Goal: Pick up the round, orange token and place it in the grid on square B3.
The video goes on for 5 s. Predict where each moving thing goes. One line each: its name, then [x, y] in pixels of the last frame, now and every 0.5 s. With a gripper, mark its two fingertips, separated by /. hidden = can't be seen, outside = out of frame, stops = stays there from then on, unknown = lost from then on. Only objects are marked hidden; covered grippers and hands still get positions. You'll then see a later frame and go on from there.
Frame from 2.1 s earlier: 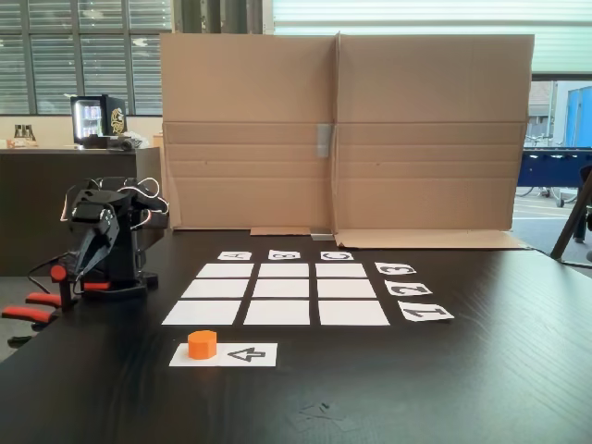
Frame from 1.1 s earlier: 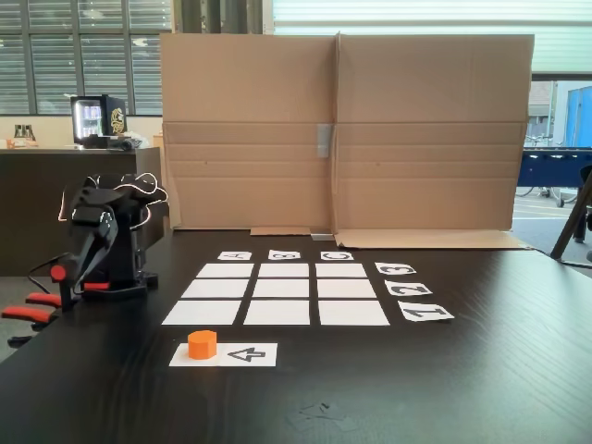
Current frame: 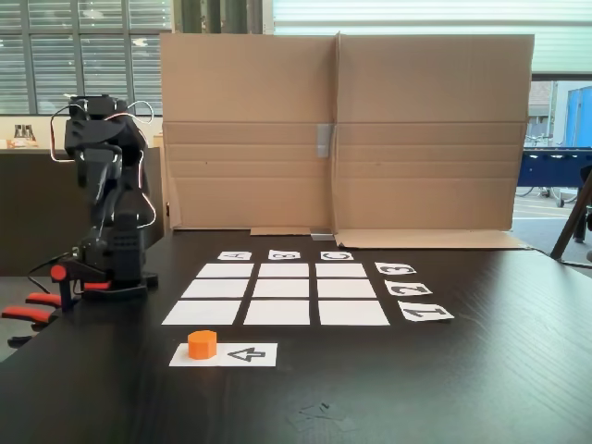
orange token: [202, 345] [202, 345] [202, 345] [202, 345] [202, 345] [202, 345] [202, 345] [203, 345] [206, 340] [209, 333] [231, 250]
black robot gripper: [97, 237]/[95, 207] [107, 253]/[136, 207] [126, 277]/[178, 238] [146, 306]/[213, 271] [164, 326]/[235, 298] [173, 338]/[240, 311] [179, 348]/[242, 318] [187, 352]/[252, 321] [193, 347]/[245, 327] [196, 339]/[224, 336] [218, 260]/[244, 249]

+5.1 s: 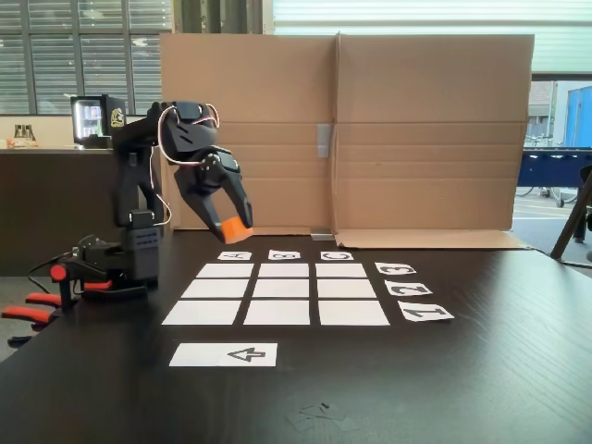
orange token: [236, 229] [278, 161] [278, 204] [280, 249] [282, 263] stops
black robot gripper: [224, 241]/[250, 227] [271, 172]/[290, 154] [272, 213]/[289, 203] [271, 255]/[291, 251] [269, 263]/[298, 257] [265, 257]/[305, 245] [263, 236]/[300, 206] [188, 217]/[200, 179] [69, 231]/[69, 219] [58, 248]/[57, 237] [47, 264]/[45, 255]

